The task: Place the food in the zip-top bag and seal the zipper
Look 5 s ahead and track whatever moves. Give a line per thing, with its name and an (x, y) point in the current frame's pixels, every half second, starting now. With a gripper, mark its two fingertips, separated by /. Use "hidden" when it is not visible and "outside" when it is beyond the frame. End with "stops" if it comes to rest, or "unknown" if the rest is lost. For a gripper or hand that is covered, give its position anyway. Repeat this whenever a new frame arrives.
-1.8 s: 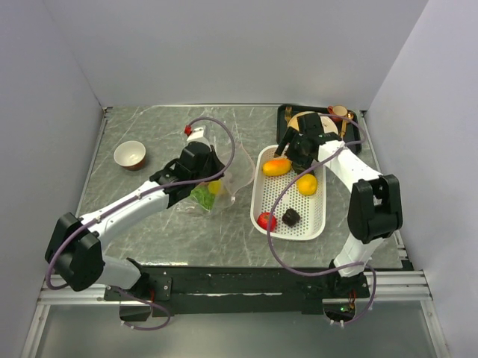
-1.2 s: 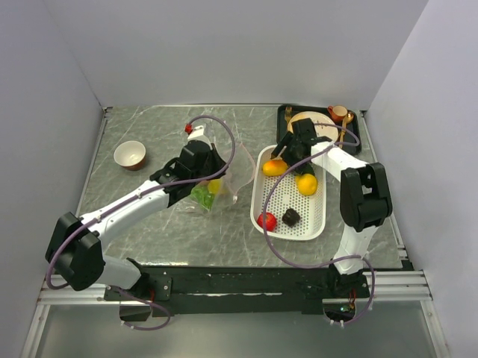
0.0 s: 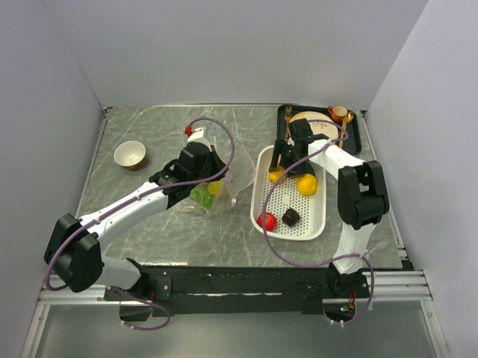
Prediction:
orange mango: (278, 173) (280, 174) (282, 174) (278, 174) (278, 175) (280, 175) (273, 158) (254, 161) (245, 164) (241, 165) (236, 172)
robot's right gripper: (270, 170)/(287, 176) (273, 165)/(292, 171) (275, 166)/(291, 172) (275, 169)/(287, 173) (272, 170)/(286, 175) (273, 172)/(286, 176) (270, 154)/(283, 157) (246, 165)/(259, 162) (237, 170)/(250, 167) (235, 169)/(248, 166) (230, 165)/(248, 163)

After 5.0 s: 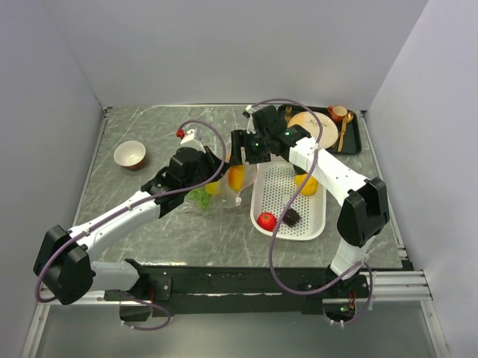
orange mango: (235, 173) (232, 175) (231, 176) (232, 177) (232, 177) (232, 177) (235, 178) (236, 179) (231, 179) (227, 179) (222, 179)
yellow pear: (306, 184) (306, 184) (306, 184) (306, 184) (299, 184) (291, 177) (276, 161) (260, 166) (246, 170) (228, 181) (209, 193)
robot's left gripper: (229, 165)/(229, 165) (222, 163)/(222, 163) (220, 164)/(220, 164) (221, 165)/(221, 165) (221, 166)/(221, 166) (221, 166)/(221, 166) (226, 169)/(226, 169) (229, 168)/(229, 168) (227, 165)/(227, 165) (219, 161)/(219, 161) (209, 161)/(209, 161)
robot's right gripper: (230, 164)/(248, 162) (267, 146)/(289, 151) (289, 164)/(312, 170) (296, 175)/(318, 179) (292, 179)/(308, 182) (284, 177)/(300, 180) (266, 157)/(282, 157) (252, 163)/(268, 160) (238, 167)/(254, 164) (222, 165)/(238, 162) (229, 159)/(248, 154)

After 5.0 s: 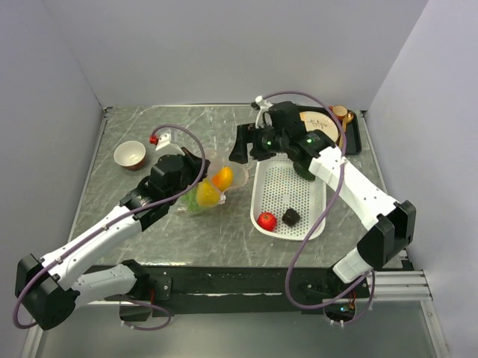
dark green avocado: (305, 170) (305, 170) (305, 170) (303, 170) (291, 170) (285, 172) (285, 172) (283, 172) (282, 172) (274, 150) (246, 173)
robot's left gripper: (208, 161)/(208, 161) (207, 166)/(207, 166) (212, 164)/(212, 164) (213, 164)/(214, 163) (213, 164)/(214, 163) (213, 164)/(214, 164) (213, 163)/(213, 163) (213, 163)/(213, 163) (213, 163)/(213, 163) (216, 166)/(216, 166) (217, 167)/(217, 167)
robot's right gripper: (230, 157)/(249, 153) (278, 159)/(300, 162) (293, 167)/(314, 169) (293, 171)/(313, 172) (281, 173)/(300, 175) (280, 169)/(300, 171) (274, 170)/(292, 172) (275, 171)/(289, 173) (275, 171)/(288, 173) (268, 153)/(280, 153) (243, 179)/(252, 173)

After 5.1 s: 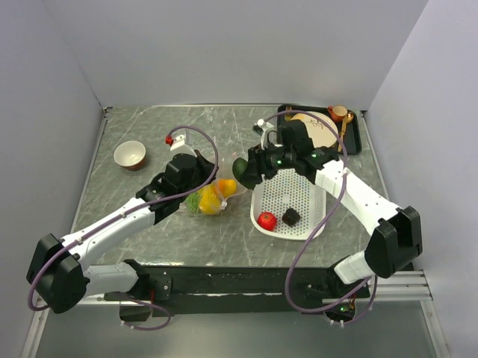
dark green avocado: (243, 173) (234, 176) (225, 178) (215, 175) stops
dark purple fruit: (291, 217) (291, 217) (291, 217) (291, 217) (291, 217) (291, 217) (291, 217) (291, 217) (291, 214) (287, 194) (261, 179)
robot's left gripper: (217, 167)/(217, 167) (215, 165)/(215, 165) (214, 165)/(214, 165) (207, 163)/(207, 163) (209, 165)/(209, 165) (214, 167)/(214, 167) stops
robot's right gripper: (240, 179)/(249, 173) (227, 175)/(237, 170) (222, 170)/(235, 165) (251, 163)/(270, 159) (277, 186)/(298, 182) (280, 200)/(301, 202) (280, 209)/(300, 212) (281, 211)/(301, 213) (286, 213)/(298, 214) (284, 188)/(297, 190) (257, 172)/(269, 174)

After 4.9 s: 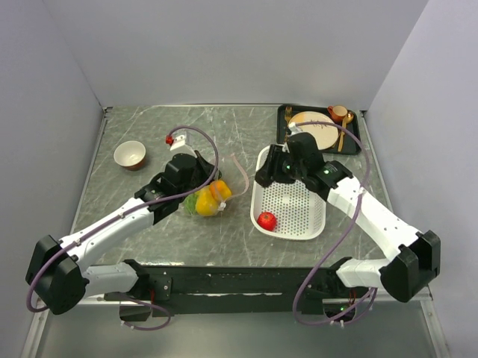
dark purple fruit: (264, 178) (244, 180) (229, 182) (222, 183) (211, 181) stops
red tomato: (267, 221) (267, 221) (267, 221) (267, 221) (267, 221) (267, 221) (267, 221) (269, 220) (277, 216) (286, 204) (287, 203)
robot's right gripper: (259, 173)/(271, 175) (232, 174)/(244, 175) (224, 177)/(236, 177) (216, 168)/(232, 167) (230, 163)/(251, 163) (263, 205)/(284, 205) (260, 210)/(281, 212) (261, 217)/(281, 219) (271, 209)/(285, 210) (279, 194)/(294, 197) (277, 192)/(299, 196)

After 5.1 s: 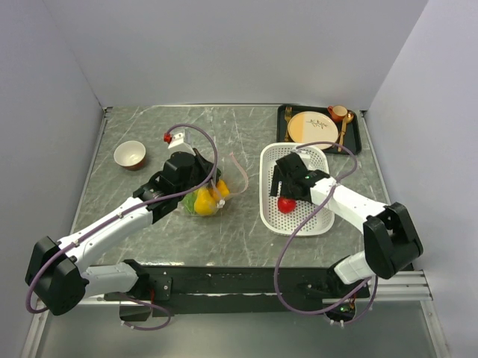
red tomato: (287, 204) (287, 204) (287, 204) (286, 204) (282, 198) (277, 190) (257, 185) (240, 179) (233, 179) (231, 185) (231, 185)
robot's right gripper: (277, 192)/(299, 195) (278, 194)/(300, 198) (277, 198)/(300, 202) (279, 200)/(295, 203) (280, 198)/(296, 201) (273, 188)/(288, 190) (252, 190)/(266, 189) (234, 169)/(248, 168) (223, 176)/(242, 176) (244, 165)/(267, 166) (242, 183)/(257, 185)

